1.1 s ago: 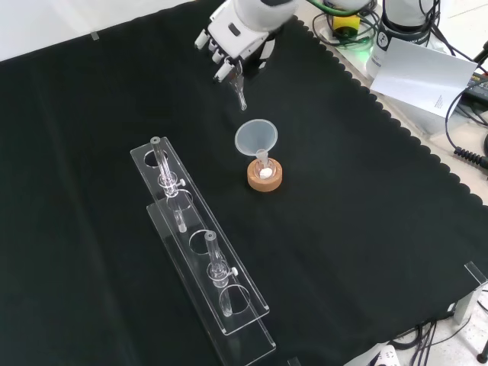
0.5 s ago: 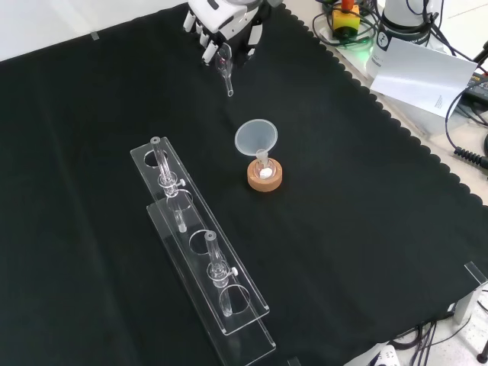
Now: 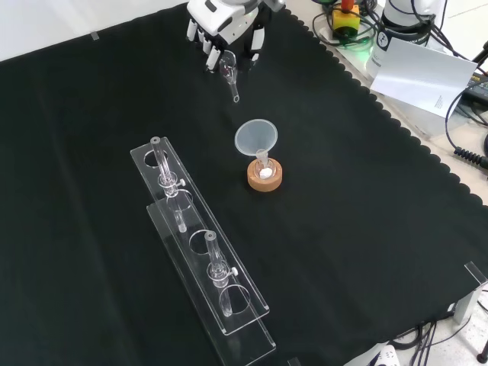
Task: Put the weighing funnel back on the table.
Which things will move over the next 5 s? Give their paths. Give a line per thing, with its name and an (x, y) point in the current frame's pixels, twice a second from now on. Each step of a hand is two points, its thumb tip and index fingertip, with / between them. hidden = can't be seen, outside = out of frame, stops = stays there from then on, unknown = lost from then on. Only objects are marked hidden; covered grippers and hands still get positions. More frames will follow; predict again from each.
clear glass weighing funnel: (230, 73) (226, 76) (214, 73) (204, 71) (205, 82) (207, 95) (205, 106) (204, 117) (207, 130) (208, 140) (209, 147)
white five-fingered robot hand: (246, 69)/(210, 71) (243, 72)/(207, 74) (231, 70)/(196, 70) (221, 70)/(188, 68) (221, 80)/(188, 79) (222, 93)/(190, 92) (221, 104)/(189, 104) (220, 115)/(188, 117) (222, 127)/(191, 128) (223, 137)/(192, 138) (224, 145)/(194, 146)

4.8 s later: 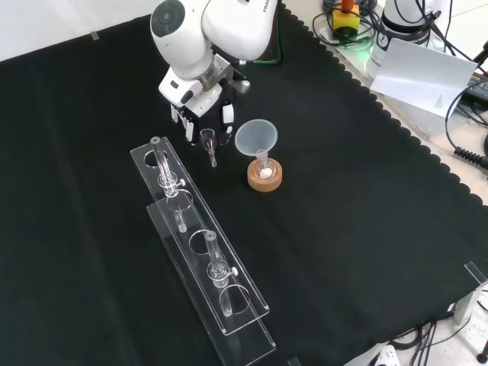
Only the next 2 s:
white five-fingered robot hand: (223, 143)/(194, 143) (224, 148)/(194, 149) (222, 150)/(192, 152) (222, 149)/(192, 152) (220, 148)/(188, 154)

